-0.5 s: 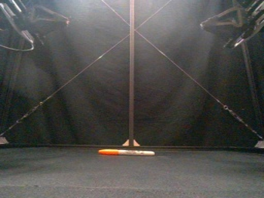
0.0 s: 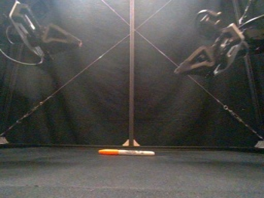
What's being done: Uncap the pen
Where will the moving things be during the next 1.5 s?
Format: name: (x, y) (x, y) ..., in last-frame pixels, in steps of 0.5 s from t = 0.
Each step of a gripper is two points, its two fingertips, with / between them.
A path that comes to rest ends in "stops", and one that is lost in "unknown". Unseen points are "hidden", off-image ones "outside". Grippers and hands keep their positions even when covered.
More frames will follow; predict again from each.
marker with orange cap: (126, 153) (126, 153) (126, 146) (123, 119)
robot's left gripper: (75, 48)/(75, 48) (81, 74)/(78, 68) (86, 82)/(84, 76) (98, 97)/(94, 93)
robot's right gripper: (171, 80)/(171, 80) (144, 128)/(147, 131) (144, 132)/(145, 133) (141, 108)/(141, 110)

